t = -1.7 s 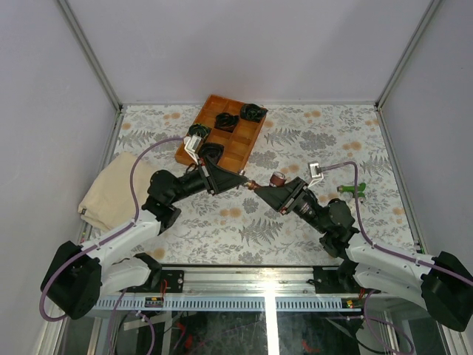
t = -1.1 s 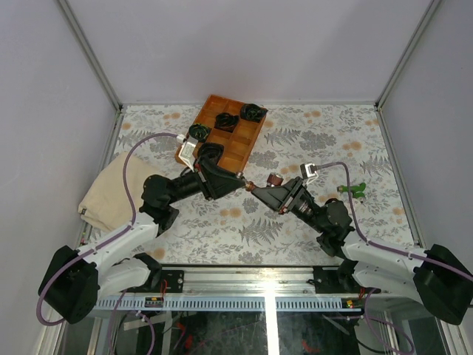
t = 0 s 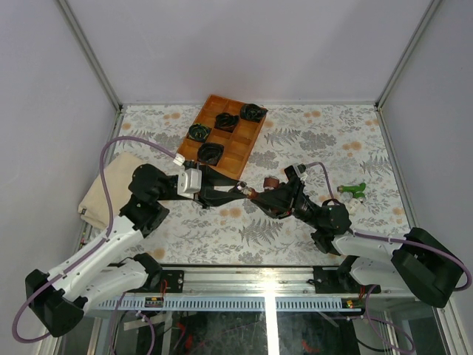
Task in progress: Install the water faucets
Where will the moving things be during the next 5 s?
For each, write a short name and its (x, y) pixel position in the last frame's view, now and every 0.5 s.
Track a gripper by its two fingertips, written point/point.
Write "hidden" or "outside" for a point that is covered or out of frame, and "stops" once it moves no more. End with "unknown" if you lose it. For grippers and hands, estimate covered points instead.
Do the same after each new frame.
brown faucet: (267, 196) (267, 196) (266, 196) (264, 198) (264, 198) (263, 197) (262, 196) (263, 197) (263, 197) (265, 191) (269, 185)
silver tee fitting: (241, 187) (241, 188) (240, 189) (237, 192) (236, 194) (235, 194) (234, 193) (236, 195) (238, 198) (236, 194) (232, 184)
robot's left gripper: (249, 189)/(249, 195) (248, 189)/(248, 196) (248, 189)/(247, 195) (245, 193)/(245, 200) (245, 194)/(245, 201) (244, 194)/(243, 201) (244, 193)/(243, 200) (246, 196)/(245, 202) (246, 197)/(246, 203) (242, 191)/(243, 196) (238, 178)/(238, 180)
robot's right gripper: (257, 194)/(251, 197) (256, 194)/(251, 197) (257, 193)/(251, 197) (255, 195)/(249, 200) (254, 195)/(248, 200) (253, 194)/(247, 199) (252, 193)/(247, 198) (252, 192)/(245, 200) (252, 193)/(248, 199) (252, 186)/(250, 189) (255, 183)/(255, 182)

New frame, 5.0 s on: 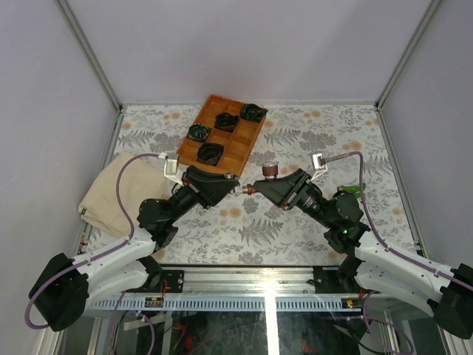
brown faucet: (269, 185) (281, 186) (283, 189) (285, 191) (285, 189) (285, 189) (286, 188) (287, 187) (288, 185) (290, 180) (290, 175)
silver tee fitting: (231, 183) (239, 180) (246, 183) (250, 185) (250, 183) (250, 183) (251, 182) (252, 182) (253, 182) (253, 180) (255, 175)
robot's left gripper: (238, 176)/(238, 178) (246, 174)/(244, 174) (256, 177)/(254, 176) (258, 182)/(256, 180) (257, 181)/(256, 180) (258, 182)/(257, 180) (258, 179)/(257, 178) (259, 179)/(258, 177) (260, 178)/(258, 176) (261, 176)/(260, 175) (263, 168)/(263, 170)
robot's right gripper: (255, 183)/(255, 182) (266, 188)/(268, 181) (266, 192)/(269, 183) (270, 191)/(274, 182) (269, 190)/(272, 181) (271, 187)/(275, 179) (269, 188)/(273, 179) (270, 187)/(274, 179) (271, 184)/(274, 177) (273, 178)/(275, 173) (274, 169)/(274, 166)

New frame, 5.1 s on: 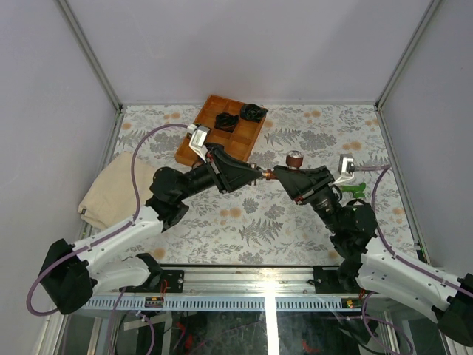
brown faucet: (290, 174) (285, 174) (282, 177) (281, 183) (280, 191) (275, 216) (276, 224) (278, 227) stops
silver tee fitting: (255, 174) (251, 175) (253, 177) (249, 179) (241, 186) (235, 212) (236, 228) (240, 232) (247, 236) (251, 236) (251, 235)
robot's left gripper: (263, 170)/(262, 172) (259, 172)/(259, 174) (259, 175)/(260, 178) (258, 181)/(258, 185) (245, 178)/(247, 180) (238, 214)/(240, 214) (240, 228)/(242, 227) (244, 227)/(246, 226) (255, 235)/(257, 234) (258, 235)/(260, 234) (259, 231)/(261, 229)
robot's right gripper: (273, 169)/(274, 167) (268, 170)/(268, 170) (267, 171)/(264, 173) (262, 174)/(259, 177) (269, 186)/(274, 188) (269, 225)/(275, 227) (264, 230)/(271, 236) (280, 218)/(301, 221) (278, 229)/(296, 231) (276, 232)/(291, 232) (273, 228)/(286, 228)

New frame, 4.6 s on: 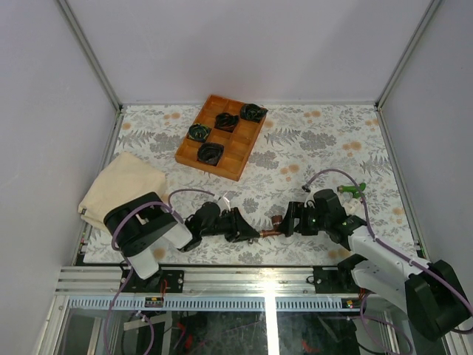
brown faucet: (276, 228) (276, 230) (275, 233) (276, 230) (281, 206) (284, 191) (282, 189) (278, 190) (271, 192) (269, 187) (270, 187)
silver tee fitting: (251, 236) (252, 235) (252, 234) (250, 230) (242, 206) (235, 186) (237, 181) stops
robot's left gripper: (258, 234)/(260, 233) (258, 230)/(260, 229) (258, 230)/(259, 229) (258, 230)/(260, 228) (249, 203)/(250, 201) (243, 181)/(242, 181) (245, 178)/(245, 177) (247, 175)/(247, 174) (247, 174)/(247, 173) (247, 176)/(247, 175) (247, 178)/(247, 177)
robot's right gripper: (278, 229)/(294, 230) (272, 229)/(283, 229) (271, 226)/(279, 227) (268, 236)/(272, 237) (271, 211)/(275, 209) (273, 196)/(277, 188) (273, 194)/(275, 185) (267, 196)/(270, 187) (261, 198)/(264, 189) (260, 192)/(264, 183) (260, 191)/(264, 182)

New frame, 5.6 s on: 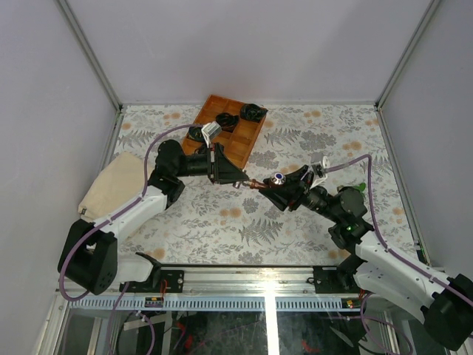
robot's left gripper: (248, 176)/(248, 175) (249, 175)/(249, 173) (247, 174)/(247, 174) (251, 170)/(251, 171) (255, 174)/(255, 175) (255, 175)/(255, 177) (254, 180)/(253, 184) (254, 183)/(254, 188) (255, 183)/(255, 189) (256, 180)/(255, 187) (255, 173)/(255, 196)
robot's right gripper: (260, 188)/(264, 180) (261, 188)/(264, 180) (259, 181)/(260, 177) (263, 181)/(263, 179) (269, 180)/(266, 181) (269, 178)/(263, 182) (268, 181)/(261, 187) (267, 182)/(260, 188) (268, 182)/(261, 188) (270, 178)/(263, 183) (271, 175)/(263, 181)

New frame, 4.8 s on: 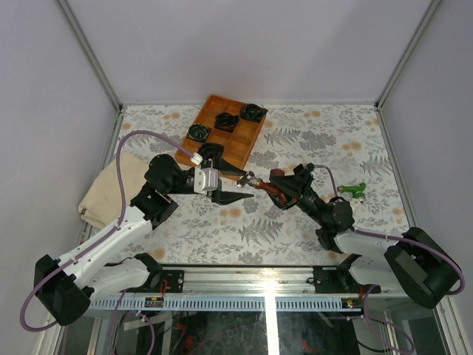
robot's left gripper: (255, 177)/(255, 194) (254, 165)/(256, 189) (249, 170)/(250, 186) (252, 174)/(253, 186) (252, 177)/(253, 183) (253, 180)/(253, 186) (250, 161)/(252, 195) (219, 157)/(229, 158) (233, 185)/(238, 164) (241, 189)/(245, 170) (241, 186)/(244, 167)

